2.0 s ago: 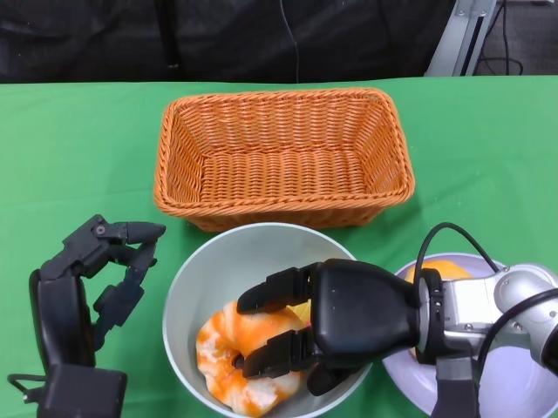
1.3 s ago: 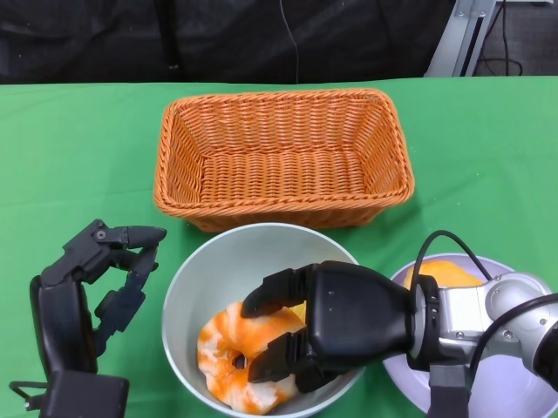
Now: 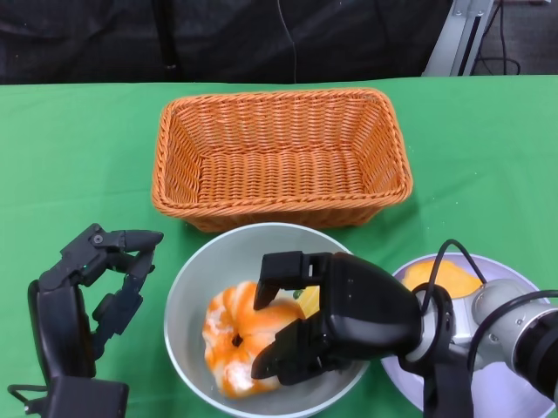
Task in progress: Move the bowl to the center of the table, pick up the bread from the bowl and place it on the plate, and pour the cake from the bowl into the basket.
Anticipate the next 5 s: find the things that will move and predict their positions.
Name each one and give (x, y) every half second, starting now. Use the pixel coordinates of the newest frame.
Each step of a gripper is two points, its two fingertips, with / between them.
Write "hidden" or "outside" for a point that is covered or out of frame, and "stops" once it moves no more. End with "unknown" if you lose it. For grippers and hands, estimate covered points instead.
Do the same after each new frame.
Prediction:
orange and white striped ring bread: (255, 339) (264, 316) (267, 308) (267, 306) stops
right black robot gripper: (281, 380)/(253, 374) (281, 347)/(256, 342) (284, 329)/(259, 323) (291, 329)/(251, 311) (298, 341)/(242, 307) (301, 354)/(236, 307) (303, 355)/(234, 301) (304, 348)/(234, 292) (305, 340)/(234, 283) (302, 337)/(232, 282) (297, 336)/(230, 287)

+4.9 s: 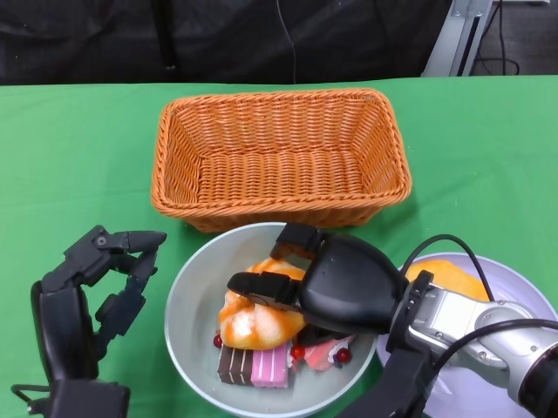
orange and white striped ring bread: (265, 303) (266, 305) (267, 307) (274, 268) (303, 238) (372, 222) (453, 235) (475, 272) (462, 289) (456, 286) (451, 290)
left black robot gripper: (153, 249)/(167, 236) (151, 251)/(165, 238) (150, 254)/(164, 241) (146, 254)/(160, 241) (141, 254)/(154, 241) (133, 252)/(146, 239) (118, 249)/(132, 235) stops
right black robot gripper: (297, 337)/(229, 286) (297, 334)/(234, 290) (296, 331)/(239, 295) (303, 296)/(248, 254) (332, 273)/(283, 217) (398, 265)/(353, 203) (474, 283)/(439, 219) (499, 315)/(457, 263) (488, 329)/(445, 276) (479, 326)/(437, 273) (474, 330)/(432, 277)

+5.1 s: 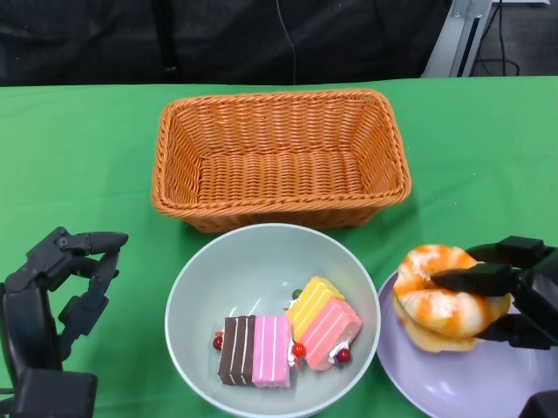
orange and white striped ring bread: (451, 291) (443, 303) (442, 318) stops
left black robot gripper: (114, 251)/(128, 237) (114, 252)/(128, 239) (114, 254)/(128, 241) (115, 256)/(129, 243) (126, 273)/(140, 245) (141, 294)/(154, 248) (154, 311)/(170, 250) (167, 335)/(190, 277) (157, 364)/(193, 310) (156, 378)/(199, 338) (164, 382)/(209, 353)
right black robot gripper: (473, 332)/(431, 278) (459, 354)/(421, 284) (455, 362)/(419, 287) (442, 295)/(424, 220) (452, 226)/(437, 190) (469, 162)/(450, 174) (480, 127)/(460, 165) (482, 126)/(460, 161) (479, 125)/(455, 164) (478, 125)/(454, 163) (475, 123)/(451, 162)

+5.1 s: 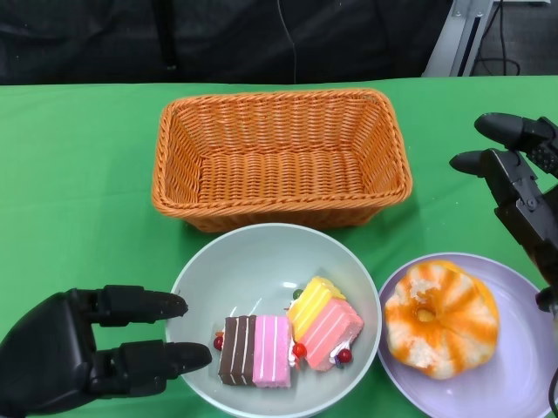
pale blue bowl: (274, 320) (274, 320) (274, 320) (270, 320) (270, 322) (261, 313) (254, 310) (263, 307) (276, 305) (283, 301) (280, 295)
brown chocolate cake slice: (238, 350) (238, 350) (238, 350) (235, 349) (234, 350) (235, 347) (236, 346) (242, 343) (249, 340) (251, 337) (248, 333)
magenta cake slice: (273, 351) (273, 351) (273, 351) (269, 351) (269, 352) (269, 341) (268, 338) (274, 335) (281, 333) (285, 330) (282, 324)
yellow cake slice: (314, 307) (314, 307) (314, 307) (311, 307) (312, 309) (300, 289) (297, 284) (302, 283) (309, 284) (310, 281) (305, 274)
salmon pink cake slice: (331, 334) (331, 334) (331, 334) (330, 335) (330, 338) (322, 313) (319, 306) (325, 305) (333, 305) (335, 301) (330, 293)
left black robot gripper: (166, 382)/(211, 355) (173, 383)/(217, 359) (176, 381)/(219, 357) (176, 379)/(217, 355) (178, 378)/(218, 354) (185, 388)/(223, 373) (188, 389)/(224, 374) (197, 386)/(232, 370) (208, 381)/(242, 365) (214, 377)/(241, 363) (214, 373)/(232, 362)
right black robot gripper: (474, 123)/(450, 162) (440, 172)/(419, 206) (408, 250)/(391, 273) (405, 262)/(390, 290) (405, 262)/(391, 290) (411, 255)/(391, 284) stops

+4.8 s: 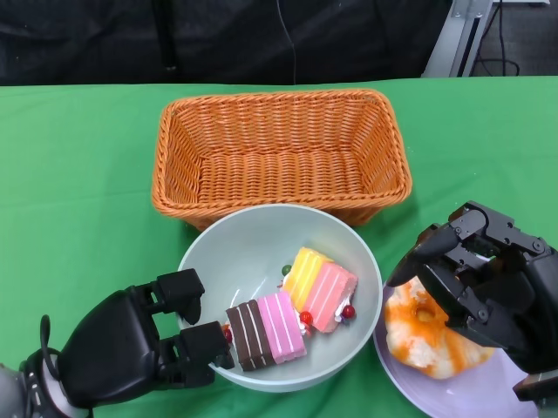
pale blue bowl: (280, 298) (279, 290) (277, 272) (265, 226) (262, 195) (270, 192) (277, 178) (287, 163) (291, 151) (292, 131) (288, 111)
brown chocolate cake slice: (248, 335) (249, 328) (254, 313) (251, 278) (252, 250) (258, 245) (264, 230) (274, 214) (280, 199) (281, 177) (276, 157)
magenta cake slice: (282, 327) (282, 319) (289, 302) (286, 260) (285, 228) (291, 224) (295, 210) (304, 192) (308, 178) (308, 157) (303, 136)
yellow cake slice: (305, 277) (306, 269) (311, 248) (301, 200) (294, 170) (298, 171) (304, 158) (313, 144) (315, 135) (315, 115) (308, 95)
salmon pink cake slice: (330, 296) (331, 289) (339, 266) (333, 213) (328, 180) (332, 179) (337, 166) (345, 150) (346, 136) (347, 115) (341, 96)
left black robot gripper: (214, 374)/(232, 365) (214, 370)/(232, 358) (214, 361)/(227, 349) (215, 332)/(225, 317) (224, 304)/(236, 289) (233, 295)/(246, 277) (240, 278)/(252, 259) (254, 260)/(261, 233) (261, 240)/(265, 204) (263, 219)/(268, 182) (261, 195)/(267, 158)
right black robot gripper: (408, 256)/(387, 284) (408, 256)/(387, 284) (409, 258)/(388, 286) (409, 259)/(388, 286) (408, 259)/(386, 287) (404, 259)/(384, 288) (399, 260)/(380, 290) (394, 263)/(377, 291) (391, 268)/(373, 292) (388, 269)/(367, 292) (386, 271)/(364, 293)

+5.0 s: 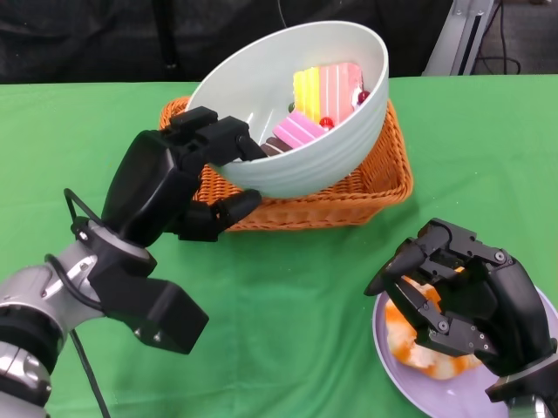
pale blue bowl: (288, 111) (307, 90) (322, 79) (326, 67) (322, 66) (317, 70) (312, 74) (308, 75) (302, 66) (298, 66) (296, 68)
brown chocolate cake slice: (276, 157) (286, 137) hidden hidden hidden hidden hidden hidden hidden hidden hidden
magenta cake slice: (303, 136) (317, 114) (326, 111) hidden hidden hidden hidden hidden hidden hidden hidden
yellow cake slice: (308, 95) (324, 76) (334, 70) (332, 61) hidden hidden hidden hidden hidden hidden hidden
salmon pink cake slice: (341, 96) (357, 73) (363, 59) (341, 53) (313, 67) hidden hidden hidden hidden hidden hidden
left black robot gripper: (261, 195)/(267, 158) (280, 173)/(286, 130) (299, 158)/(298, 108) (308, 142)/(300, 90) (310, 134)/(298, 83) (309, 122)/(292, 75) (309, 111)/(287, 66) (301, 99)/(275, 59) (294, 77)/(264, 44) (288, 64)/(257, 37) (280, 57)/(249, 36)
right black robot gripper: (386, 271)/(364, 293) (384, 273)/(361, 296) (385, 276)/(361, 299) (386, 277)/(362, 300) (385, 279)/(361, 302) (383, 283)/(359, 304) (381, 286)/(357, 307) (379, 290)/(356, 308) (376, 295)/(354, 311) (375, 297)/(353, 314) (374, 298)/(351, 314)

